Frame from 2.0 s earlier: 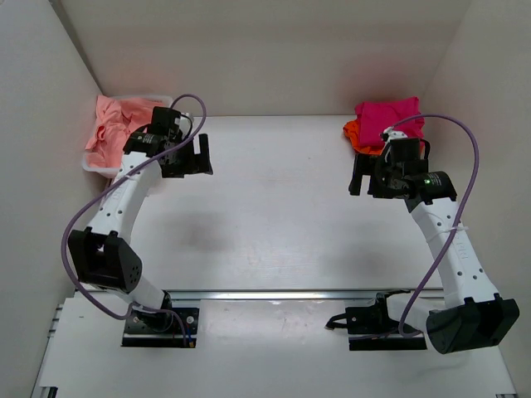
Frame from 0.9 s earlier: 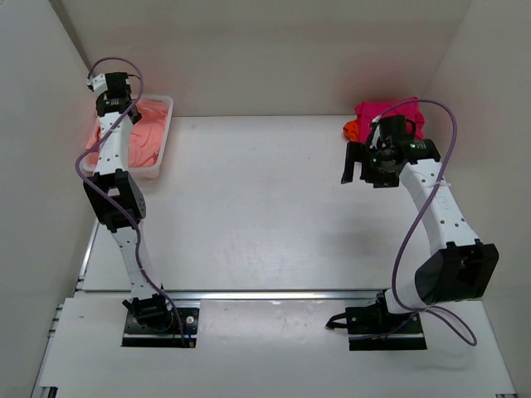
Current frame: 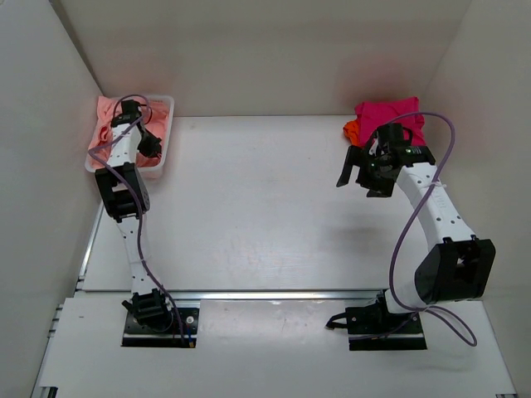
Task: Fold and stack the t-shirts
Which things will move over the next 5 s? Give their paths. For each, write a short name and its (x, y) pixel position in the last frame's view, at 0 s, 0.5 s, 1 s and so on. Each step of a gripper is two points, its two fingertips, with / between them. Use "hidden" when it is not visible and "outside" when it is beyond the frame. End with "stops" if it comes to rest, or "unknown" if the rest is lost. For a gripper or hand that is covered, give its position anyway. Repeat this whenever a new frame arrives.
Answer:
salmon pink t-shirt: (128, 133) (128, 131) (175, 113) (188, 132) (186, 143) (214, 152) (245, 242) (237, 216) stops
white plastic basket: (131, 136) (131, 137) (137, 138) (146, 141) stops
robot's left gripper: (159, 156)/(160, 155) (151, 129)/(151, 129) (197, 36)/(197, 36) (184, 57)/(184, 57) (189, 66)/(189, 66) (185, 52)/(185, 52) (217, 71)/(217, 71) (243, 114)/(261, 105) (184, 159)/(205, 149) (172, 190)/(193, 179) (170, 193)/(191, 183)
robot's right gripper: (339, 184)/(368, 194) (336, 183)/(366, 192) (340, 202)/(371, 209) (339, 228)/(369, 232) (329, 234)/(356, 235) (330, 230)/(357, 230) (333, 227)/(361, 228) (321, 230)/(349, 230) (277, 258)/(289, 252) (245, 274)/(260, 262) (249, 273)/(251, 272)

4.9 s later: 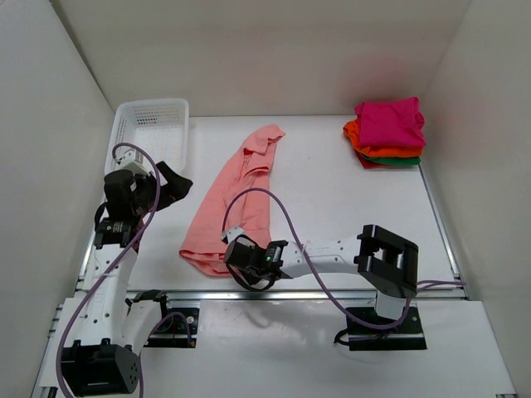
salmon pink t-shirt: (237, 212) (239, 210) (258, 207) (272, 203) (277, 203) (276, 203) (275, 203) (276, 203) (278, 203) (279, 204) (289, 172)
robot's left gripper: (169, 191)/(190, 181) (212, 224)/(233, 224) (241, 252)/(261, 254) (221, 256)/(243, 257) (212, 219)/(235, 219) (230, 267)/(236, 266) (230, 269)/(241, 268) (240, 264)/(251, 263) (226, 254)/(226, 254) (211, 266)/(211, 266) (187, 150)/(187, 150)
robot's right gripper: (247, 275)/(251, 272) (279, 225)/(281, 225) (342, 207)/(344, 208) (383, 197)/(385, 198) (388, 199)/(390, 200) (378, 205)/(380, 206) (376, 206)/(378, 206) (376, 206)/(378, 207) (381, 205)/(383, 206) (391, 210)/(393, 211) (417, 138)/(419, 139)

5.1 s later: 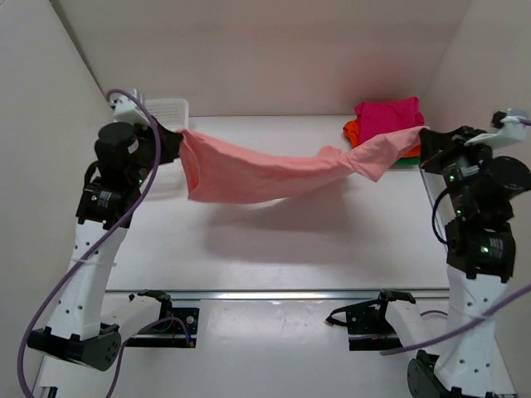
salmon pink t-shirt: (290, 167) (339, 181) (320, 156) (301, 111) (287, 147) (286, 190) (286, 192) (284, 184) stops
robot's left gripper: (180, 134)/(180, 134) (122, 83)/(122, 83) (175, 96)/(175, 96) (150, 62)/(150, 62) (197, 210)/(197, 210) (196, 245)/(196, 245) (184, 233)/(184, 233) (183, 221)/(183, 221) (183, 217)/(183, 217) (185, 217)/(185, 217) (171, 202)/(182, 195)
robot's right gripper: (425, 128)/(427, 129) (511, 81)/(515, 81) (404, 56)/(406, 56) (447, 30)/(450, 30) (371, 192)/(373, 193) (369, 244)/(371, 245) (363, 224)/(365, 225) (364, 190)/(366, 191) (357, 171)/(358, 172) (349, 162)/(350, 162) (348, 144)/(365, 145)

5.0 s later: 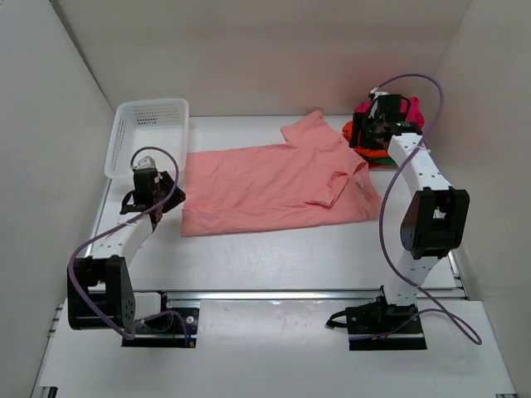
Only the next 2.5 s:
salmon pink t-shirt: (284, 181) (284, 181) (284, 181) (282, 186) (283, 197) (288, 215)
robot's left gripper: (172, 200)/(183, 194) (191, 239)/(202, 234) (182, 237)/(196, 229) (190, 230)/(190, 230) (187, 238)/(187, 238) (189, 246)/(193, 245)
robot's right gripper: (352, 144)/(369, 145) (379, 194)/(391, 198) (375, 200)/(388, 204) (372, 214)/(374, 214) (375, 234)/(377, 235) (378, 260)/(384, 262)

